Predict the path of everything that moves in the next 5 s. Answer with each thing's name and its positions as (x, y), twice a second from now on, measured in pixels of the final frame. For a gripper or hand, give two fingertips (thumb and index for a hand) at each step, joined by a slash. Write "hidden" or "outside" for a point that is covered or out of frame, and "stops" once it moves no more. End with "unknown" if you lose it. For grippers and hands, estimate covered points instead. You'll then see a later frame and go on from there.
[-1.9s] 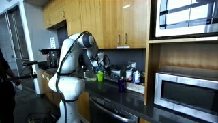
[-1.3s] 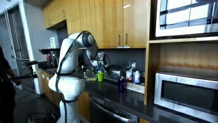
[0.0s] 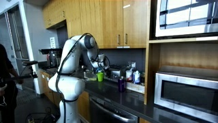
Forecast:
hand on the left: (23, 82)/(21, 84) (23, 82)/(21, 84) (23, 82)/(22, 84) (23, 81)/(22, 84) (23, 82)/(21, 84) (21, 83)/(20, 85) (21, 83)/(19, 86) (19, 84)/(17, 87) (15, 86)/(13, 89) (10, 88)/(7, 91) (10, 87)/(8, 90)
gripper: (109, 78)/(109, 78) (109, 78)/(109, 78) (109, 78)/(109, 78) (109, 78)/(109, 78) (109, 78)/(109, 78) (108, 77)/(108, 77) (107, 78)/(107, 78) (106, 77)/(106, 77) (105, 75)/(105, 75) (104, 73)/(104, 73) (107, 72)/(107, 72)

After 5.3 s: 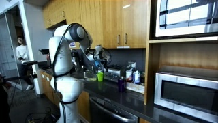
hand on the left: (11, 85)/(9, 88) (18, 82)/(16, 84) (20, 81)/(19, 83) (22, 80)/(20, 83) (22, 79)/(21, 82) (22, 79)/(21, 82) (22, 79)/(21, 82) (22, 80)/(20, 83) (15, 83)/(13, 86) (9, 86)/(7, 89) (4, 88)/(2, 91)
hand on the right: (21, 58)/(22, 59) outside outside outside outside outside outside outside outside outside (58, 57)/(59, 59)
gripper: (107, 72)/(107, 72) (108, 73)/(107, 73) (108, 75)/(108, 75) (110, 75)/(110, 75) (111, 75)/(111, 75) (112, 76)/(112, 76) stops

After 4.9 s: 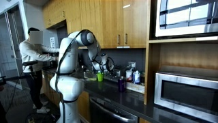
hand on the right: (58, 57)/(59, 59) (58, 57)/(59, 59) (57, 57)/(59, 59) (57, 58)/(59, 59) (53, 58)/(55, 59) (36, 58)/(38, 60) (5, 60)/(7, 62) outside outside outside outside
gripper: (113, 76)/(113, 76) (113, 76)/(113, 76) (113, 76)/(113, 76) (113, 77)/(113, 76) (113, 79)/(113, 75) (114, 79)/(114, 74) (114, 79)/(114, 75) (113, 79)/(112, 75) (109, 79)/(108, 76) (108, 78)/(104, 76) (110, 78)/(105, 76)

